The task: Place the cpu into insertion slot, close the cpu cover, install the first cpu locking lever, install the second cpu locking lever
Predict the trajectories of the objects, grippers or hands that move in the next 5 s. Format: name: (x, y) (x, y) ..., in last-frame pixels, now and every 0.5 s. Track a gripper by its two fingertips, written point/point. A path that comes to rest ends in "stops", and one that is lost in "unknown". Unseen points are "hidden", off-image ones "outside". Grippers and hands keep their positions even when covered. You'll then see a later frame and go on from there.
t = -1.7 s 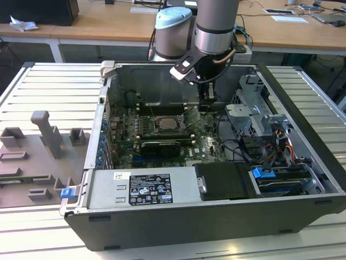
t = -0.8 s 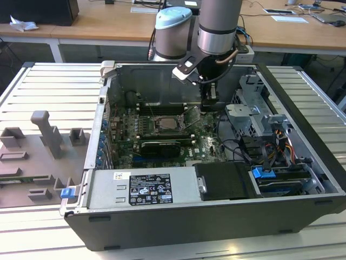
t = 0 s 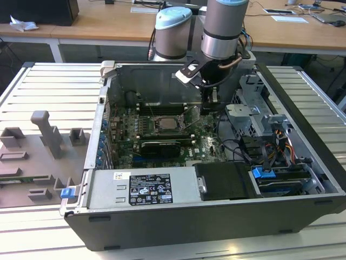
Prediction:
gripper: (205, 115)/(205, 115) (204, 115)/(204, 115) (202, 115)/(202, 115) (201, 115)/(201, 115) (201, 115)/(201, 115) (201, 115)/(201, 115) (200, 115)/(200, 115) (199, 115)/(199, 115) (198, 115)/(198, 115) stops

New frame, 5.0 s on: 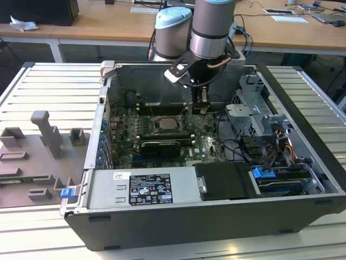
metal cpu cover: (184, 116) (184, 116) (183, 116) (182, 115) (180, 116) (177, 116) (169, 124) stops
gripper: (196, 115)/(196, 115) (195, 115)/(195, 115) (194, 115)/(194, 115) (193, 115)/(193, 115) (190, 115)/(190, 115) (185, 116)/(185, 116) (180, 117)/(180, 117) (176, 118)/(176, 118) (174, 118)/(174, 118) stops

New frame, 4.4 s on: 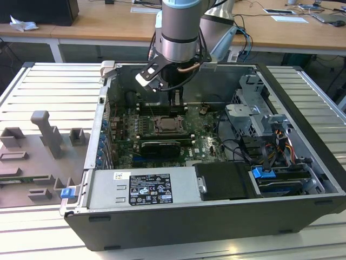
gripper: (174, 118)/(174, 118) (173, 118)/(173, 118) (173, 117)/(173, 117) (173, 116)/(173, 116) (173, 115)/(173, 115) (174, 112)/(173, 112) (174, 111)/(174, 110) (174, 110)/(174, 110) (174, 109)/(174, 109) stops

